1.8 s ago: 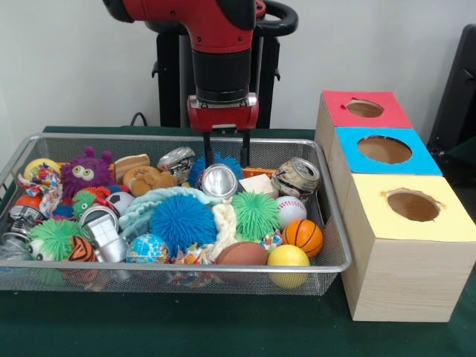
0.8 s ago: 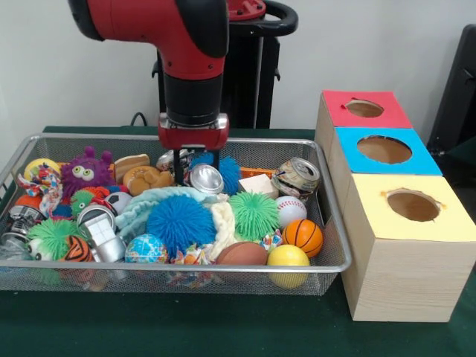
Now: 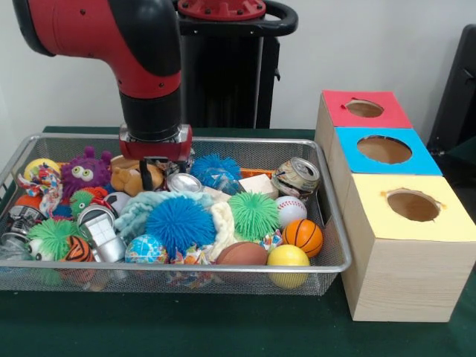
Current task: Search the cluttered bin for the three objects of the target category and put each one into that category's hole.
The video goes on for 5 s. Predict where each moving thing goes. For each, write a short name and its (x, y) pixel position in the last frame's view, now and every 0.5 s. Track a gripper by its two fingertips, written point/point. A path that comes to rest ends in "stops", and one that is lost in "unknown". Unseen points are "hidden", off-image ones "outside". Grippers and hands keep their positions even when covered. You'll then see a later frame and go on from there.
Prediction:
crushed black and red can: (183, 186) (185, 186) (187, 188) (188, 190) (185, 193) (200, 187) (207, 180) stops
gripper: (174, 189)/(149, 189) (179, 189)/(154, 190) (184, 184)/(158, 185) (185, 184)/(159, 185) (181, 181)/(155, 182) (195, 173)/(166, 174) (241, 178)/(212, 181) (282, 197)/(252, 201) (268, 203)/(238, 206) (215, 207)/(183, 208) (138, 203)/(105, 201)

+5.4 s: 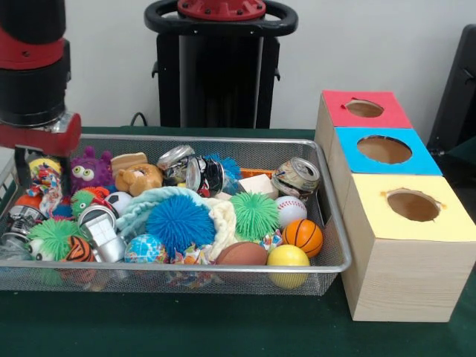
crumpled colorful wrapper: (45, 188) (45, 188) (45, 188) (44, 188) (43, 187) (44, 187) (50, 190) (58, 191) (70, 194) (81, 185) (113, 161)
gripper: (63, 193)/(32, 189) (35, 186)/(6, 182) (50, 187)/(22, 183) (59, 185)/(32, 182) (48, 179)/(21, 177) (54, 180)/(28, 180) (62, 193)/(38, 195) (77, 196)/(53, 199) (81, 203)/(76, 204) (83, 194)/(78, 195) (101, 167)/(95, 168)

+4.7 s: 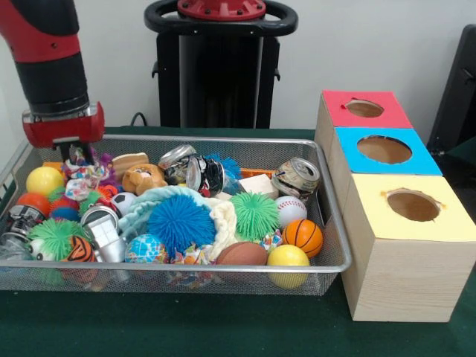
crumpled colorful wrapper: (86, 174) (131, 153) (233, 164) (324, 177) (371, 149) (357, 134) (349, 155) (361, 177) (375, 178) (394, 176) (411, 176)
gripper: (85, 186)/(80, 187) (127, 161)/(122, 162) (222, 176)/(217, 177) (309, 186)/(304, 188) (361, 160)/(356, 161) (343, 142)/(337, 143) (328, 163)/(323, 164) (346, 187)/(340, 188) (356, 184)/(351, 184) (375, 182)/(370, 182) (396, 183)/(391, 183)

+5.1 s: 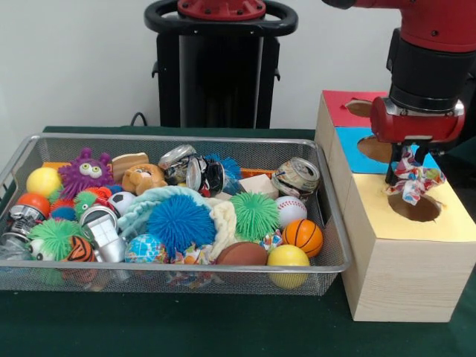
crumpled colorful wrapper: (414, 176) (416, 177) (419, 180) (420, 181) (421, 182) (432, 197) (437, 212) (437, 212) (436, 211) (434, 209) (427, 203)
gripper: (397, 183)/(392, 183) (398, 185)/(393, 185) (400, 187)/(395, 187) (401, 188)/(396, 187) (402, 189)/(397, 188) (409, 200)/(404, 199) (418, 224)/(413, 223) (417, 223)/(412, 223) (416, 222)/(411, 221) (415, 221)/(410, 220) (414, 218)/(395, 216)

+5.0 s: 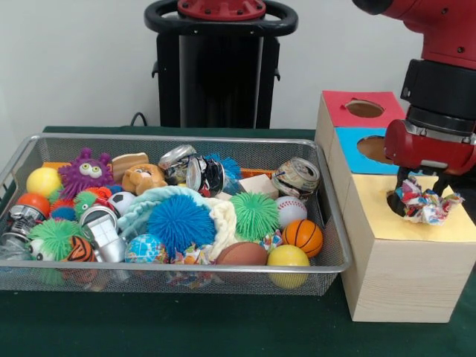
crumpled colorful wrapper: (427, 203) (426, 202) (426, 202) (428, 196) (426, 189) (419, 179) (412, 178) (416, 181) (411, 196) (411, 196) (416, 196)
gripper: (415, 219)/(396, 216) (412, 217)/(390, 214) (403, 215)/(394, 213) (399, 207)/(398, 207) (397, 200)/(396, 200) (390, 187)/(390, 187) (384, 182)/(383, 182) (384, 183)/(379, 183) (400, 185)/(369, 183) (410, 180)/(378, 178) (425, 176)/(393, 175)

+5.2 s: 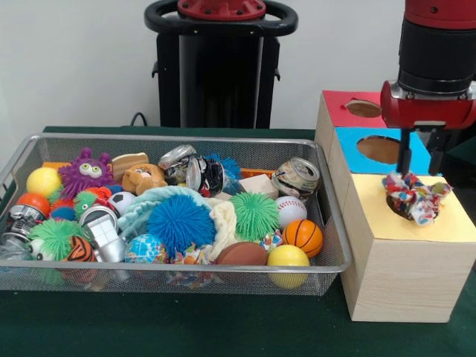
crumpled colorful wrapper: (417, 196) (425, 195) (424, 196) (416, 200) (405, 205) hidden hidden hidden hidden hidden hidden
gripper: (424, 173)/(398, 173) (416, 169)/(416, 169) (416, 168)/(416, 168) (415, 192)/(415, 192) (395, 229)/(395, 229) (386, 239)/(386, 239) (386, 239)/(386, 239) (386, 232)/(386, 232) (388, 228)/(388, 228) (390, 224)/(390, 224) (391, 212)/(391, 212)

